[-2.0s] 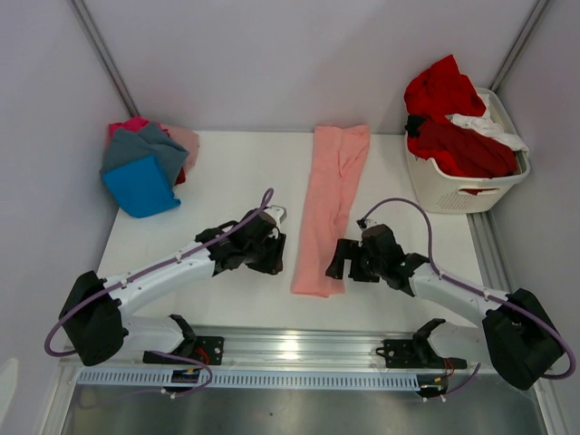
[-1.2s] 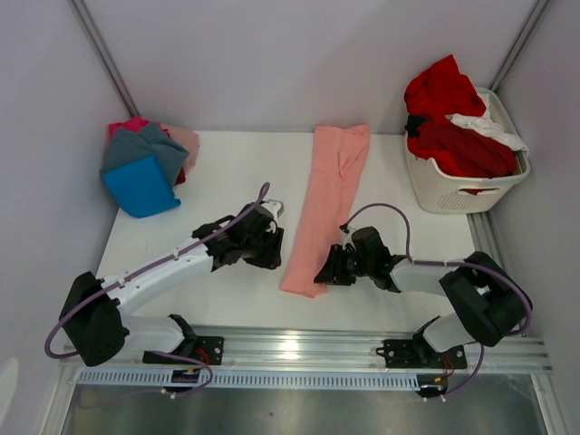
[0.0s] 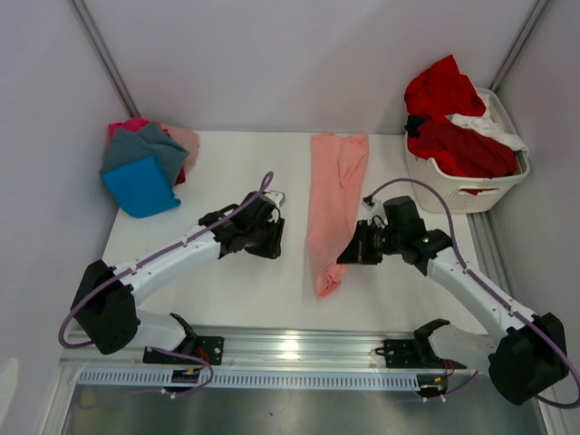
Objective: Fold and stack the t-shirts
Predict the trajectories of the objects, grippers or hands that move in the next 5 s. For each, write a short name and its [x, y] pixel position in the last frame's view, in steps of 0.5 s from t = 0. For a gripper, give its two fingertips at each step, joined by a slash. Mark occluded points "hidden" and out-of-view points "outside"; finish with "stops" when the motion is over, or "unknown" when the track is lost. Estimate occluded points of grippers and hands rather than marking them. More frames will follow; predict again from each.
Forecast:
salmon pink t-shirt: [335, 207] [336, 184] [335, 179] [337, 179] [337, 179] [337, 179] [337, 179] [335, 184] [333, 199] [336, 206] [343, 193]
robot's right gripper: [338, 261]/[338, 261] [333, 185]/[333, 185] [340, 156]/[340, 156] [334, 155]/[352, 164] [335, 164]/[361, 170] [339, 218]/[366, 222] [336, 220]/[358, 224] [341, 226]/[341, 226] [337, 255]/[337, 255] [342, 242]/[342, 242] [358, 183]/[358, 183]

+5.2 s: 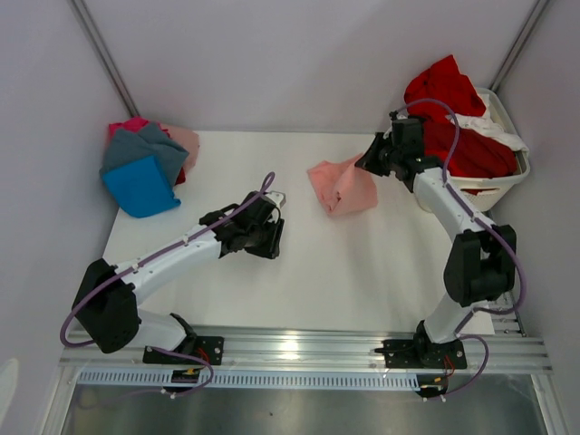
salmon pink t-shirt: [344, 186] [335, 151] [333, 146] [333, 143] [333, 149] [332, 148] [332, 148] [331, 147] [317, 165] [306, 211] [322, 235]
robot's left gripper: [267, 250]/[277, 253] [267, 250]/[277, 253] [265, 248]/[275, 251] [260, 252]/[271, 256] [258, 254]/[268, 257] [259, 253]/[270, 256] [259, 238]/[270, 241] [257, 238]/[268, 241] [254, 240]/[265, 243] [252, 238]/[263, 240] [262, 237]/[274, 240]
robot's right gripper: [357, 164]/[357, 164] [346, 120]/[346, 120] [335, 124]/[335, 124] [342, 109]/[344, 110] [338, 128]/[357, 138] [337, 141]/[360, 149] [334, 168]/[350, 182] [327, 151]/[338, 165] [329, 167]/[330, 167] [322, 240]/[323, 240] [344, 233]/[366, 237]

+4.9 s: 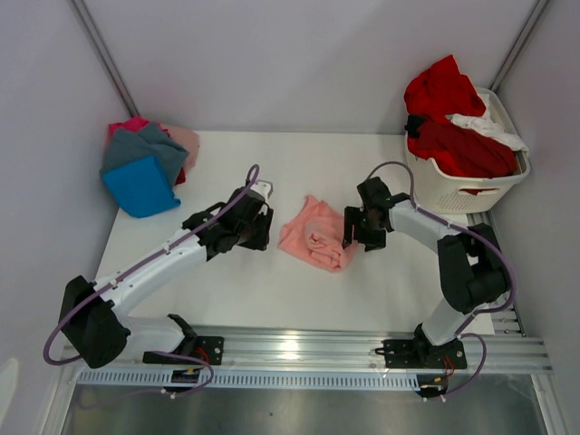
robot's left gripper: [255, 237]/[267, 240] [276, 236]/[287, 239] [298, 229]/[308, 231] [311, 241]/[321, 242] [301, 258]/[311, 259] [298, 259]/[308, 260] [304, 249]/[315, 250] [311, 255]/[311, 255] [304, 249]/[304, 249] [292, 245]/[292, 245] [281, 256]/[281, 256]
robot's right gripper: [343, 246]/[364, 249] [331, 204]/[348, 208] [325, 213]/[338, 216] [324, 218]/[331, 219] [322, 215]/[336, 216] [317, 218]/[329, 219] [320, 225]/[323, 225] [320, 225]/[320, 225] [320, 215]/[320, 215] [321, 195]/[321, 195] [303, 198]/[310, 199]

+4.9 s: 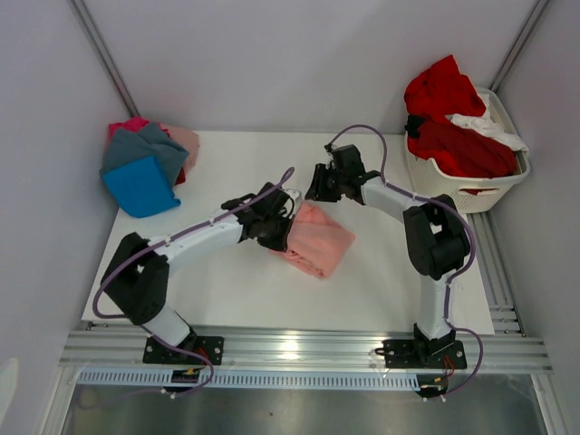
salmon pink t-shirt: [314, 240] [314, 242] [314, 242] [313, 241] [307, 238] [302, 233] [293, 228] [289, 225] [288, 226] [291, 223] [300, 225]
robot's left gripper: [285, 249]/[285, 249] [279, 257]/[279, 257] [280, 256]/[280, 256] [280, 254]/[280, 254] [280, 253]/[280, 253] [280, 239]/[280, 239] [262, 241]/[262, 241] [254, 252]/[260, 254] [265, 224]/[273, 225] [288, 237]/[288, 237] [272, 229]/[272, 229]
robot's right gripper: [306, 197]/[313, 198] [302, 202]/[311, 202] [310, 225]/[317, 225] [304, 233]/[306, 233] [304, 229]/[304, 229] [303, 201]/[303, 201] [287, 209]/[287, 209] [282, 201]/[290, 201] [294, 187]/[294, 187] [307, 226]/[307, 226] [312, 231]/[312, 231]

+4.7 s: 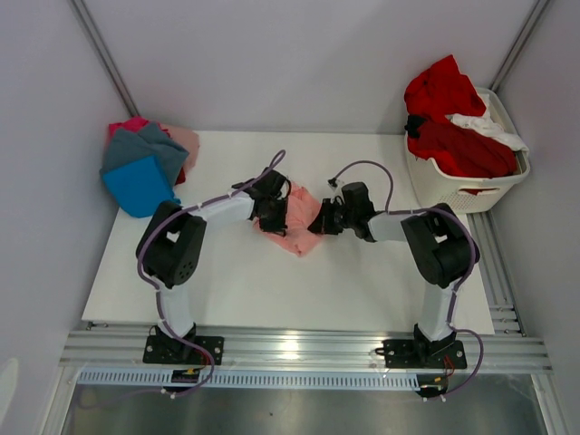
salmon pink t-shirt: [293, 219] [305, 230] [314, 237] [316, 237] [323, 230] stops
robot's left gripper: [284, 234]/[284, 234] [254, 225]/[254, 225] [294, 220]/[294, 220] [309, 254]/[309, 254] [306, 263]/[306, 263] [305, 254]/[305, 254] [316, 237]/[316, 237] [306, 243]/[306, 243] [303, 240]/[303, 240] [301, 233]/[301, 233] [307, 208]/[307, 208]
robot's right gripper: [308, 230]/[308, 230] [318, 239]/[318, 239] [319, 226]/[319, 226] [322, 222]/[322, 222] [332, 212]/[332, 212] [347, 211]/[347, 211] [329, 202]/[329, 202] [330, 209]/[330, 209] [344, 209]/[344, 209] [354, 193]/[354, 193] [333, 216]/[333, 216]

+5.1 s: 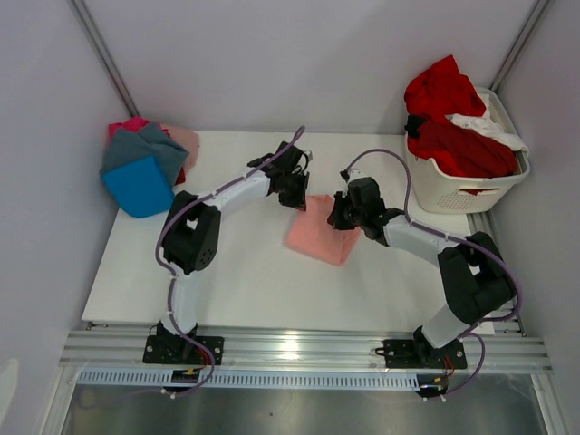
salmon pink t-shirt: [324, 229] [322, 229] [323, 229] [324, 229] [326, 229] [329, 229] [330, 232] [331, 242] [323, 245] stops
robot's left gripper: [305, 210]/[305, 210] [301, 216]/[301, 216] [293, 202]/[293, 202] [254, 171]/[261, 172] [271, 245]/[282, 247] [288, 258]/[299, 258] [298, 262]/[305, 262] [284, 237]/[290, 237] [270, 229]/[277, 228] [284, 232]/[292, 231] [289, 239]/[298, 237]
robot's right gripper: [329, 220]/[329, 220] [330, 243]/[330, 243] [336, 227]/[338, 227] [343, 208]/[360, 207] [345, 213]/[367, 215] [331, 192]/[350, 193] [331, 211]/[344, 211] [341, 241]/[350, 242] [334, 243]/[348, 243] [337, 256]/[363, 258] [338, 262]/[364, 265]

